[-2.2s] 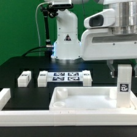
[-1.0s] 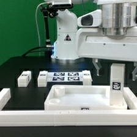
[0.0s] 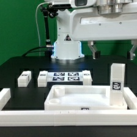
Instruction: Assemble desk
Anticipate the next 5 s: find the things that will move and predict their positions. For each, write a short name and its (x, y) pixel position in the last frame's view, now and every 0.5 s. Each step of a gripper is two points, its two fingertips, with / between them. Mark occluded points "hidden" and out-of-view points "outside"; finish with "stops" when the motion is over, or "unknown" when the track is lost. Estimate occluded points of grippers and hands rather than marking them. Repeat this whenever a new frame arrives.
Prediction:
white table leg with marker tags: (87, 78) (87, 78) (87, 78) (87, 78) (87, 78) (87, 78) (87, 78) (87, 78) (87, 78) (88, 78) (87, 74)
gripper: (99, 57)/(126, 57) (96, 53)/(122, 51) (87, 65)/(109, 63) (85, 68)/(106, 66) (81, 72)/(101, 71) (80, 77)/(99, 77) (80, 79)/(98, 78) (80, 81)/(98, 80) (80, 81)/(98, 81) (84, 81)/(94, 81) (85, 80)/(93, 80)

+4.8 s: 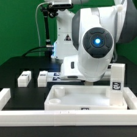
white table leg with marker tags: (89, 78) (85, 67) (73, 59) (69, 57) (62, 59) (55, 61) (55, 68) (57, 76) (55, 79) (54, 81) (54, 81)
gripper: (85, 81)/(93, 81) (78, 66)/(87, 66) (68, 61)/(77, 60) (59, 47)/(69, 46) (56, 49)/(67, 48) (46, 46)/(58, 45) (47, 52)/(59, 52) (50, 59)/(62, 59) (48, 64)/(60, 64) (48, 66)/(60, 67) (42, 66)/(67, 68)

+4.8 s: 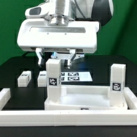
white table leg with marker tags: (118, 85) (118, 85) (118, 85) (118, 85) (118, 85) (122, 83) (125, 85) (126, 85) stops
white square tabletop: (86, 99) (86, 99) (86, 99) (86, 99) (86, 99) (90, 99) (93, 101) (93, 101) stops
white table leg with marker tags: (54, 81) (54, 81) (54, 81) (54, 81) (54, 81) (57, 82) (57, 83) (59, 84) (61, 84) stops
gripper: (46, 66)/(62, 67) (41, 66)/(67, 68) (44, 62)/(70, 62) (44, 70)/(70, 68) (43, 70)/(68, 68) (51, 70)/(61, 70) (50, 72)/(57, 73) (56, 71)/(56, 74) (60, 71)/(60, 76) (53, 72)/(71, 74) (53, 73)/(73, 73)

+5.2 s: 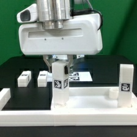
gripper: (55, 73)/(68, 73) (60, 73)/(62, 75) (58, 73)/(62, 76) (51, 73)/(71, 75) (47, 74)/(75, 71) (53, 73)/(65, 73) (54, 72)/(58, 74) (52, 72)/(57, 75) (49, 72)/(70, 73) (49, 77)/(73, 74) (54, 75)/(65, 75)

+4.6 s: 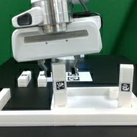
white table leg with marker tags: (60, 85) (61, 85) (63, 85) (62, 86) (60, 86) (60, 86) (61, 86) (61, 86) (60, 86) stops
gripper: (52, 76)/(70, 74) (55, 75)/(65, 76) (63, 75)/(65, 78) (61, 74)/(68, 77) (53, 75)/(75, 76) (52, 76)/(72, 75) (56, 75)/(65, 76) (61, 75)/(62, 78) (55, 77)/(68, 80) (48, 77)/(72, 77) (51, 77)/(65, 77)

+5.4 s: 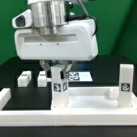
white table leg with marker tags: (126, 86) (124, 83) (124, 86) (124, 86) (124, 86) (124, 86) (124, 86) (124, 86) (124, 86) (125, 85) (125, 85)
white table leg with marker tags: (60, 86) (57, 86) (58, 87) (58, 87) (58, 87) (58, 87) (58, 87) (58, 87) (58, 87) (61, 86) (61, 86)
gripper: (52, 78)/(61, 79) (51, 77)/(52, 81) (51, 76)/(53, 83) (51, 75)/(53, 83) (57, 70)/(75, 74) (50, 72)/(74, 74) (46, 77)/(73, 76) (43, 77)/(71, 76) (50, 77)/(73, 74) (54, 76)/(66, 75) (57, 75)/(68, 76)

